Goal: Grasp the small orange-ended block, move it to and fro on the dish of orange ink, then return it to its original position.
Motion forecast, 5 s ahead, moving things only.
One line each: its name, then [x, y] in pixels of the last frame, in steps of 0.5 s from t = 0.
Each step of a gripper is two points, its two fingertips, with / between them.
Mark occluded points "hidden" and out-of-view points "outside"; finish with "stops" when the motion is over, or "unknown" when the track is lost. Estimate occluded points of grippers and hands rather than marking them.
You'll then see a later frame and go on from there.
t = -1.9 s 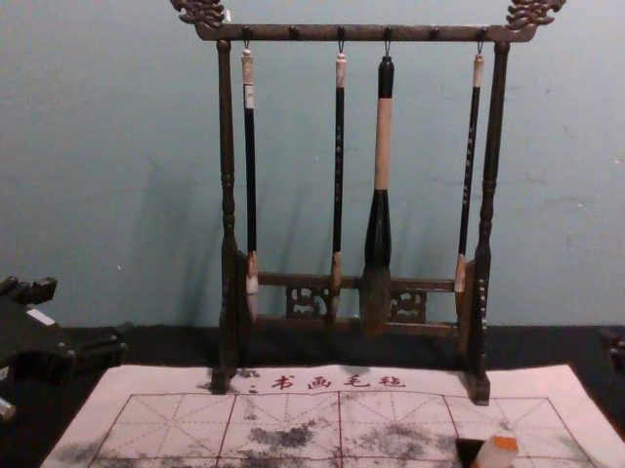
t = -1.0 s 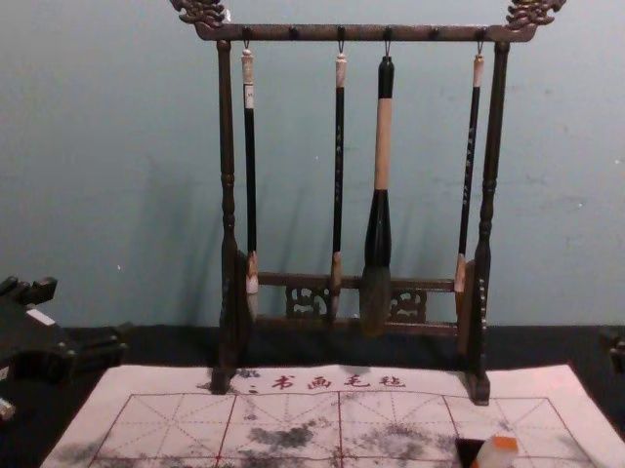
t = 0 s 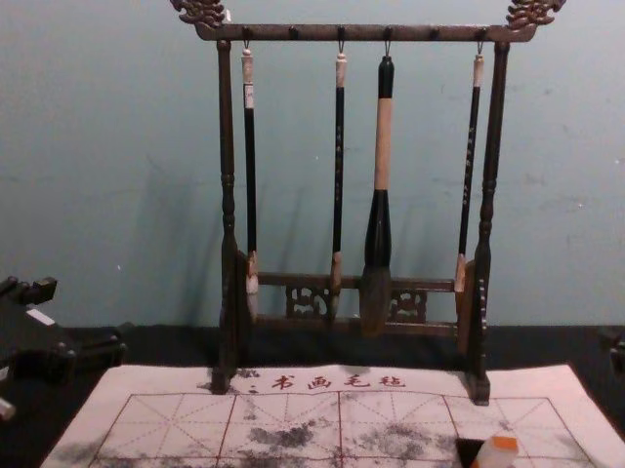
robot's right gripper: [606, 337]/outside [606, 337]/outside [573, 333]/outside [530, 389]/[565, 314] [541, 466]/[536, 361] outside/[501, 389] outside/[482, 389] outside/[465, 390] outside/[459, 394] outside/[458, 387] outside/[458, 387]

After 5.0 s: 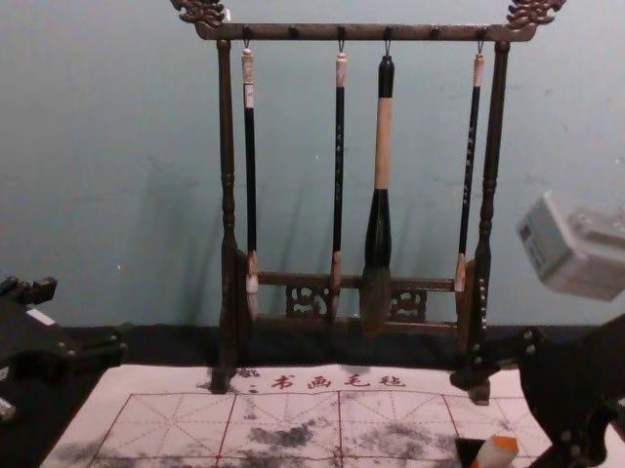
orange-ended block: [493, 460] [493, 460] [487, 449] [484, 451] [483, 451] [475, 433] [474, 421] [450, 411] [426, 402] [404, 405] [385, 429]
robot's right gripper: outside/[458, 387] outside/[460, 399] [477, 448]/[469, 421] [477, 442]/[473, 426] [477, 442]/[473, 426] [467, 421]/[464, 405] [471, 408]/[467, 392] [479, 392]/[475, 376] [450, 357]/[448, 342] [389, 391]/[386, 376] [360, 437]/[356, 421]

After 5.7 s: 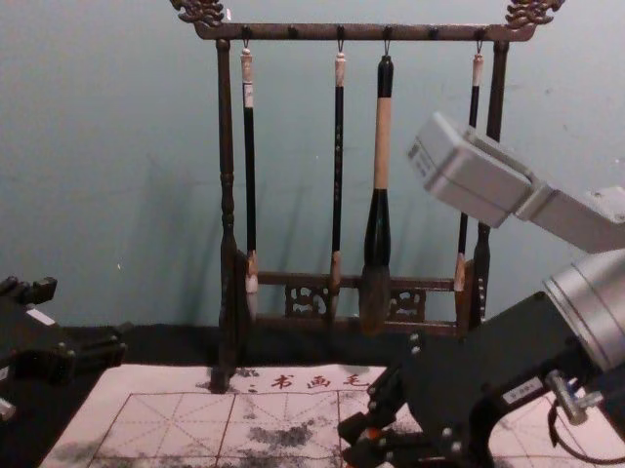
orange-ended block: [358, 461] [357, 465] [356, 466] [369, 465] [387, 466] [393, 466] hidden [327, 466] [322, 465] [335, 463] [353, 461]
robot's right gripper: [351, 458]/[348, 442] [350, 466]/[346, 449] [350, 466]/[345, 450] [363, 464]/[359, 448] outside/[377, 460] outside outside outside [313, 466]/[309, 451] [329, 459]/[325, 442] [348, 458]/[344, 442]

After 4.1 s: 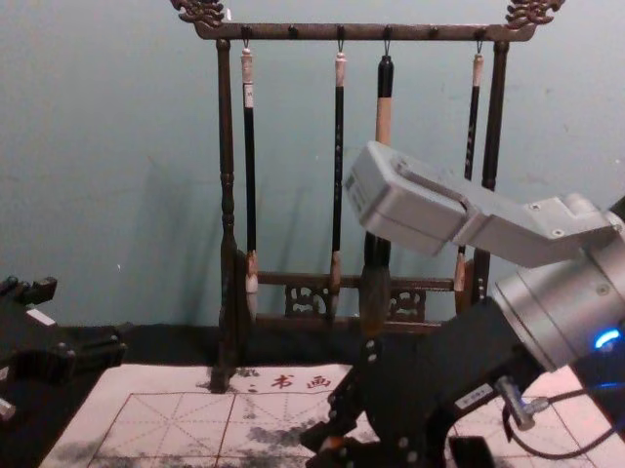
orange-ended block: [320, 465] [338, 463] [356, 462] [376, 465] [389, 466] hidden hidden [329, 466] [332, 466] [347, 465] [361, 464]
robot's right gripper: [316, 466]/[312, 450] [332, 458]/[328, 441] [352, 459]/[348, 443] [371, 466]/[366, 450] outside outside outside outside outside/[315, 460] [340, 466]/[335, 450] [355, 464]/[350, 447]

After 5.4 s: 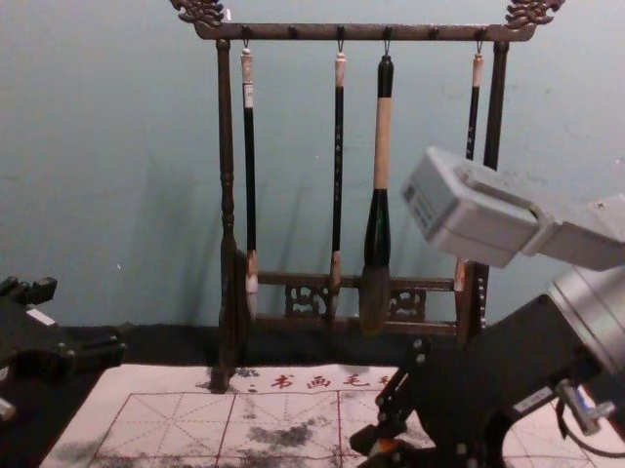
orange-ended block: [372, 466] [386, 466] [367, 466] [347, 466] [328, 466] [334, 466] [348, 464] [351, 453] [367, 414] [427, 392] [467, 382]
robot's right gripper: outside/[361, 453] outside outside outside outside/[308, 466] outside/[319, 452] [342, 465]/[337, 448] [342, 454]/[338, 437] [356, 394]/[352, 377] [420, 362]/[416, 345] [481, 368]/[477, 352]

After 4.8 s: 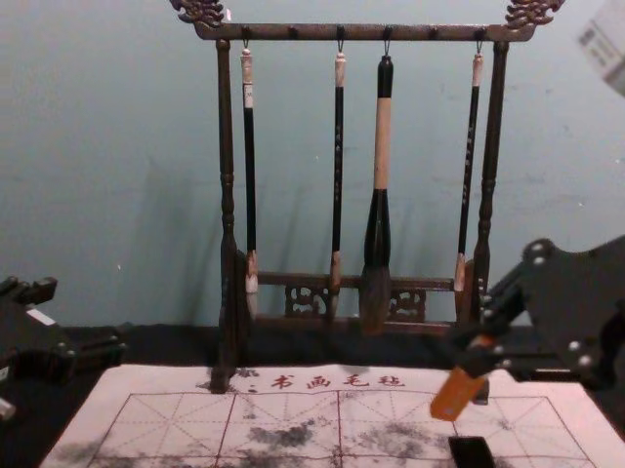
orange-ended block: [463, 378] [472, 389] [482, 399] [491, 409] [488, 417] [484, 429] [481, 439] [479, 443] [480, 458] [485, 463] [490, 464]
robot's right gripper: [461, 363]/[458, 347] [501, 385]/[497, 369] [503, 400]/[499, 385] [488, 392]/[484, 377] [480, 399]/[477, 384] [480, 419]/[476, 405] [471, 427]/[467, 413] [470, 428]/[466, 413] [472, 451]/[457, 395] outside/[453, 375] [430, 326]/[448, 251]

